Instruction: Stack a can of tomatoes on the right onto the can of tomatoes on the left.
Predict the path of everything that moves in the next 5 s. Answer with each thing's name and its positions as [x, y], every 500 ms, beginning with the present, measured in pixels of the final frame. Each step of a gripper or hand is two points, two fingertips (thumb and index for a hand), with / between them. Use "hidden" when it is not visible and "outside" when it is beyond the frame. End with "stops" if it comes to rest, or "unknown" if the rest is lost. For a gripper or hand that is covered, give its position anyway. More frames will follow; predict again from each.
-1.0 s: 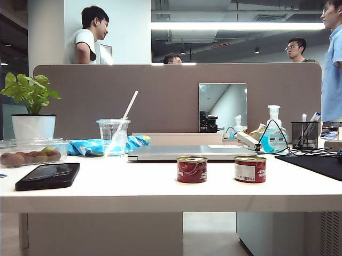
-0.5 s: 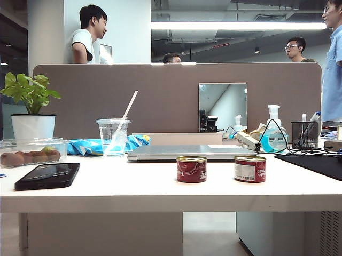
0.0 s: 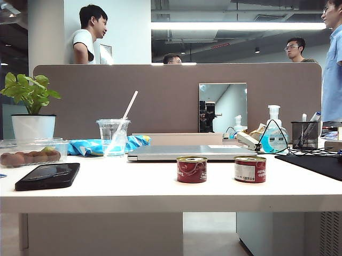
red tomato can with barcode label: [250, 169] [250, 169] [250, 169] [246, 164] [217, 132] [195, 143] [192, 148] stops
robot's left gripper: [17, 20]/[17, 20] [103, 57]/[103, 57] [102, 57]/[102, 57] [102, 60]/[102, 60] [101, 60]/[101, 60] [101, 60]/[101, 60] [100, 62]/[100, 62] [100, 62]/[100, 62] [98, 37]/[98, 37] [60, 15]/[60, 15] [62, 14]/[62, 14]
robot's right gripper: outside [253, 95]/[283, 100] [236, 146]/[266, 149] [236, 170]/[262, 171] [191, 119]/[208, 120] [182, 144]/[200, 142] [177, 150]/[203, 148] [173, 150]/[203, 148] [202, 120]/[220, 120] [256, 27]/[256, 27] [257, 37]/[257, 37]

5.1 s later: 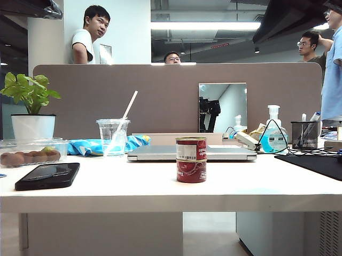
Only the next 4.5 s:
bystander's hand: [318, 39]/[317, 34] [323, 38]/[323, 33] [323, 38]/[322, 33] [321, 43]/[322, 38] [321, 40]/[323, 35] [321, 38]/[324, 33] [322, 39]/[325, 36] [324, 41]/[326, 37] [325, 39]/[328, 35] [326, 37]/[329, 34]
robot's left gripper: [62, 14]/[62, 14] [61, 15]/[61, 15] [61, 15]/[61, 15] [61, 15]/[61, 15] [61, 15]/[61, 15] [61, 16]/[61, 16] [22, 5]/[22, 5] outside outside outside
robot's right gripper: [257, 38]/[257, 38] [294, 24]/[294, 24] outside outside stops

